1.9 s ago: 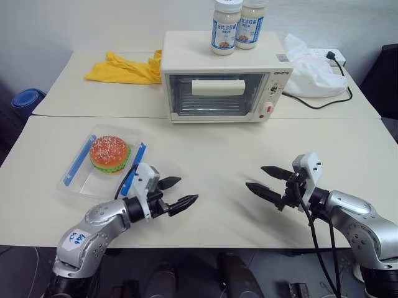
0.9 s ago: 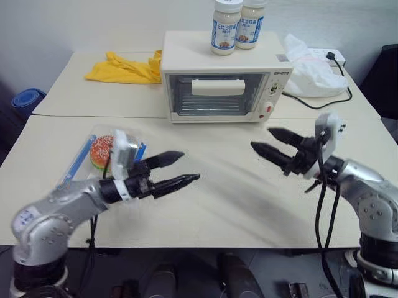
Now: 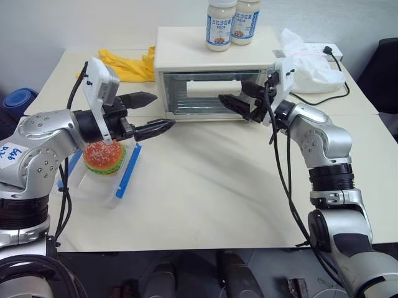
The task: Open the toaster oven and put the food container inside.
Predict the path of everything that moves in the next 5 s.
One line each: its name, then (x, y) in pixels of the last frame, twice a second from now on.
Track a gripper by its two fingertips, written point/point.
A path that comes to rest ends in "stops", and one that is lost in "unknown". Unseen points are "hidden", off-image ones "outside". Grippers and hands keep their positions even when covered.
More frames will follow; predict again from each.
glass toaster oven door with white handle: (210, 94) (209, 102) (208, 93) (206, 95) (205, 107) (205, 120) (208, 124) (215, 135) (212, 140) (212, 141) (216, 141)
clear food container with blue clips: (98, 165) (97, 166) (96, 166) (94, 167) (92, 168) (90, 169) (93, 168) (102, 163) (100, 163) (100, 164) (105, 161)
toy hamburger with sesame bun: (104, 156) (103, 156) (103, 156) (100, 157) (98, 158) (96, 159) (99, 158) (108, 154) (107, 154) (107, 154) (112, 152)
left gripper: (157, 97)/(176, 122) (159, 74)/(174, 89) (171, 91)/(174, 98) (165, 89)/(174, 106) (168, 84)/(174, 95) (174, 80)/(175, 83) (190, 114)/(192, 117) (203, 137)/(205, 139) (191, 141)/(193, 145) (125, 157)/(145, 172) (80, 191)/(105, 188)
right gripper: (238, 83)/(218, 96) (238, 102)/(219, 114) (239, 111)/(219, 121) (240, 98)/(219, 107) (234, 111)/(213, 122) (228, 125)/(207, 138) (233, 131)/(212, 145) (259, 155)/(245, 181) (262, 140)/(249, 169) (250, 131)/(244, 159) (229, 128)/(228, 156)

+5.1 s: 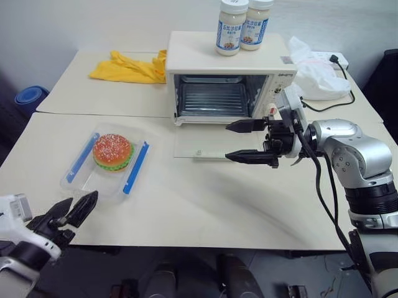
clear food container with blue clips: (106, 161) (108, 164) (127, 164) (160, 153) (194, 142) (213, 136) (218, 133) (220, 131) (220, 131) (216, 112) (213, 94)
toy hamburger with sesame bun: (113, 152) (117, 154) (137, 154) (169, 146) (200, 138) (217, 131) (223, 129) (225, 127) (225, 127) (220, 108) (216, 89)
left gripper: (73, 198)/(98, 191) (87, 186)/(97, 185) (103, 172)/(106, 174) (132, 152)/(134, 156) (162, 132)/(162, 137) (177, 117)/(179, 122) (177, 101)/(180, 106) (175, 109)/(180, 111) (210, 171)/(211, 173) (209, 134)/(211, 137) (201, 102)/(203, 105)
right gripper: (225, 127)/(225, 155) (228, 132)/(226, 160) (234, 136)/(230, 164) (248, 138)/(240, 164) (262, 140)/(250, 164) (270, 141)/(255, 163) (268, 143)/(252, 162) (260, 147)/(250, 160) (250, 154)/(248, 157) (246, 130)/(244, 133) (242, 108)/(240, 111)

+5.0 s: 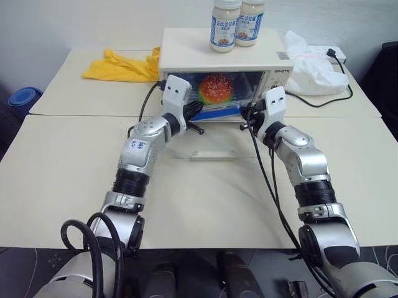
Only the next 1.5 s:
glass toaster oven door with white handle: (213, 141) (212, 138) (210, 135) (211, 125)
left gripper: (201, 102)/(203, 105) (181, 112)/(184, 127) (161, 123)/(166, 149) (146, 128)/(152, 160)
right gripper: (242, 108)/(240, 111) (243, 121)/(241, 124) (244, 135)/(242, 137) (254, 122)/(252, 125)

